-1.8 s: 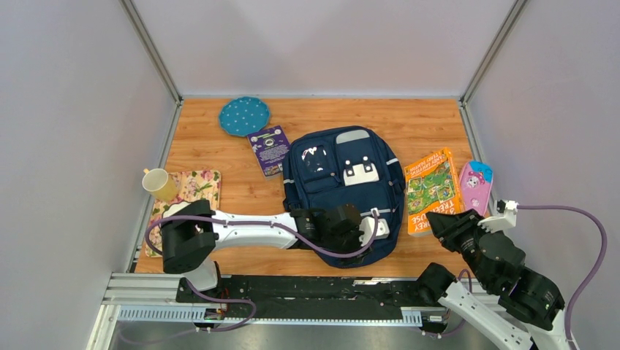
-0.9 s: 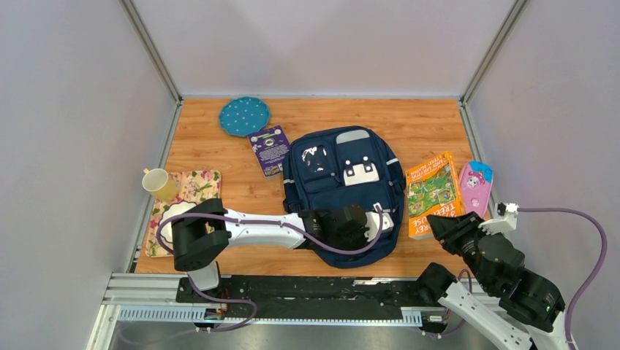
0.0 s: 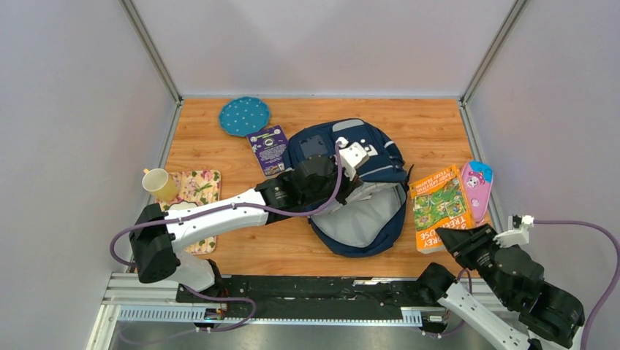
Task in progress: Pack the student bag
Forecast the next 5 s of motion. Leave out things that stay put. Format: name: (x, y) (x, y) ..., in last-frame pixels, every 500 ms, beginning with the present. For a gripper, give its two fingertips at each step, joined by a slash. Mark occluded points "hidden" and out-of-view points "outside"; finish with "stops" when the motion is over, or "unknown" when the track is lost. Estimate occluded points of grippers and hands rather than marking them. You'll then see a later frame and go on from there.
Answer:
orange book: (442, 207) (413, 199) (385, 192) (356, 184) (353, 184) (352, 185) hidden hidden hidden hidden hidden
robot's left gripper: (361, 180)/(361, 180) (359, 170)/(359, 170) (361, 171)/(361, 171) (359, 176)/(359, 176) (359, 179)/(359, 179) (358, 179)/(358, 179) (358, 181)/(358, 181) (355, 181)/(355, 181) (337, 180)/(351, 193) (285, 161)/(304, 170) (251, 164)/(268, 161)
robot's right gripper: (440, 229)/(443, 232) (400, 235)/(402, 238) (360, 219)/(362, 223) (355, 197)/(356, 202) (344, 191)/(350, 207) (350, 204)/(352, 207) (347, 188)/(349, 193) (344, 198)/(354, 212) (396, 204)/(404, 214) (351, 163)/(376, 168) (302, 137)/(325, 138)

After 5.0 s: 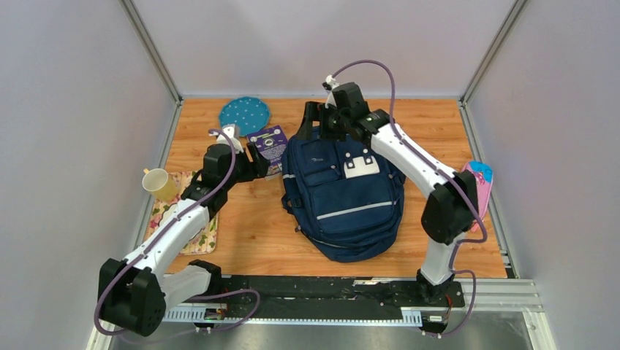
navy blue backpack: (345, 189) (345, 189) (345, 190) (345, 192) (345, 195) (346, 199) (348, 200) (350, 200) (356, 201) stops
purple book: (271, 151) (271, 151) (271, 151) (271, 151) (268, 156) (257, 176) (255, 184) (258, 186) (261, 187) stops
robot's left gripper: (251, 165)/(268, 162) (249, 175)/(265, 169) (249, 178)/(264, 171) (252, 181)/(267, 174) (244, 183)/(259, 175) (240, 196)/(254, 187) (245, 198)/(247, 196) (246, 200)/(255, 192) (250, 196)/(250, 196) (251, 191)/(251, 191) (250, 187)/(256, 184)
robot's right gripper: (298, 136)/(321, 137) (282, 131)/(303, 130) (278, 128)/(299, 127) (277, 134)/(298, 133) (271, 146)/(289, 144) (252, 169)/(267, 167) (258, 170)/(266, 169) (261, 172)/(269, 171) (269, 177)/(276, 174) stops

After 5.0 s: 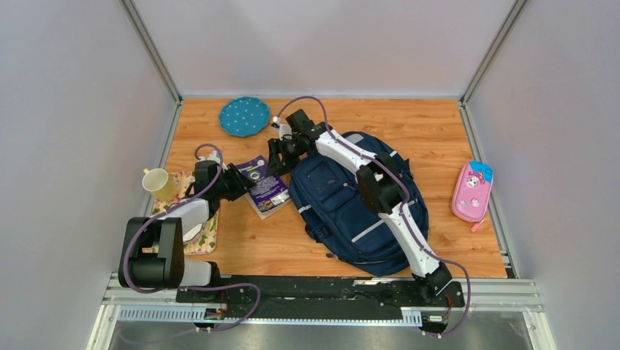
purple book: (264, 187) (260, 165) (273, 163) (297, 172) (310, 184) (319, 195) (318, 199) (317, 203) (307, 195) (294, 183) (292, 180)
robot's left gripper: (250, 187)/(256, 184) (253, 179)/(253, 179) (256, 154)/(256, 154) (286, 170)/(286, 170) (294, 178)/(297, 181) (302, 177)/(302, 181) (308, 184)/(306, 185) (305, 189)/(304, 190) (296, 182)/(297, 183) (278, 178)/(279, 178) (273, 176)/(273, 175)
robot's right gripper: (268, 175)/(277, 174) (261, 169)/(276, 170) (282, 141)/(296, 137) (307, 175)/(321, 171) (318, 185)/(320, 184) (323, 190)/(323, 189) (321, 195)/(321, 194) (326, 195)/(333, 189) (362, 187)/(380, 186) (349, 195)/(364, 205) (338, 194)/(350, 205)

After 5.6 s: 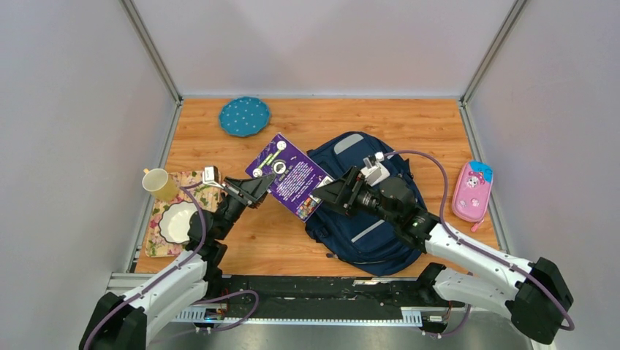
navy blue backpack: (363, 203) (362, 202) (361, 201) (359, 200) (358, 199) (356, 198) (355, 196) (354, 195) (352, 194) stops
purple book: (291, 177) (300, 179) (309, 181) (319, 183) (328, 184) (338, 186) (347, 188) (357, 190) (366, 192) (375, 194) (385, 196)
robot's left gripper: (274, 174)/(274, 173) (279, 176)/(278, 174) (321, 175)/(333, 178) (381, 230)/(390, 249) (389, 249)/(395, 267) (390, 262)/(390, 262) (364, 251)/(364, 251) (334, 243)/(335, 245) (355, 237)/(360, 248) (360, 244)/(362, 248) (359, 244)/(359, 245)
robot's right gripper: (312, 191)/(322, 201) (312, 190)/(313, 191) (390, 183)/(392, 185) (451, 191)/(454, 193) (447, 193)/(450, 196) (448, 197)/(451, 199) (444, 199)/(447, 201) (422, 203)/(426, 205) (423, 206)/(426, 208) stops

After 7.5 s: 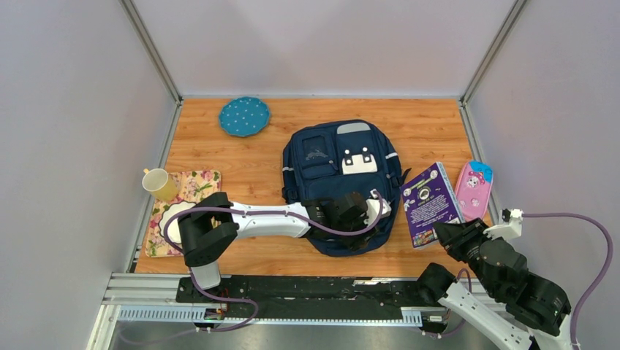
purple book: (432, 205) (431, 205) (431, 206) (430, 206) (430, 206) (440, 207) (438, 211) (412, 215) (360, 211) (351, 190) (348, 178)
robot's left gripper: (358, 232)/(365, 244) (359, 221)/(369, 236) (361, 229)/(367, 240) (359, 236)/(364, 245) (361, 237)/(361, 237) (362, 233)/(362, 233) (367, 197)/(367, 197) (369, 173)/(369, 173) (368, 177)/(368, 177) (365, 180)/(365, 180) (367, 183)/(367, 183)
robot's right gripper: (436, 224)/(439, 226) (436, 224)/(438, 226) (435, 224)/(438, 226) (434, 224)/(437, 226) (434, 224)/(437, 226) (436, 225)/(439, 227) (455, 227)/(457, 229) (414, 236)/(416, 239) (363, 220)/(365, 223) (366, 197)/(366, 200) (350, 181)/(352, 196)

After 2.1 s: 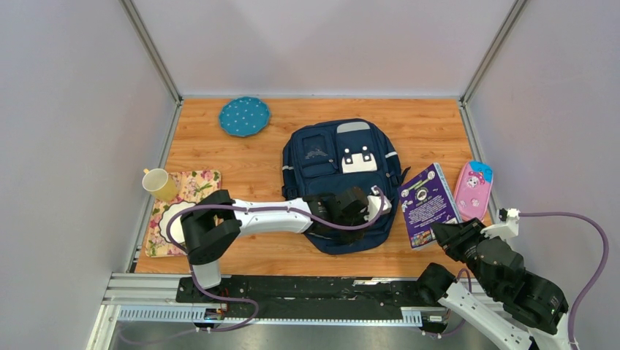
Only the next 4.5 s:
purple book: (430, 206) (444, 207) (436, 212) (392, 216) (357, 205) (349, 183) (348, 178) (348, 178) hidden hidden
robot's left gripper: (361, 236)/(361, 236) (365, 226)/(365, 226) (372, 179)/(372, 179) (369, 174)/(369, 174) (367, 178)/(367, 178) (365, 181)/(365, 181) (366, 185)/(366, 185) (367, 184)/(367, 184) (363, 188)/(363, 188) (357, 189)/(357, 189)
robot's right gripper: (434, 224)/(437, 226) (447, 226)/(450, 229) (451, 227)/(453, 230) (394, 236)/(396, 238) (360, 215)/(361, 218) (363, 190)/(363, 194) (351, 189)/(355, 206) (360, 201)/(362, 206) (349, 187)/(349, 188) (370, 197)/(377, 207)

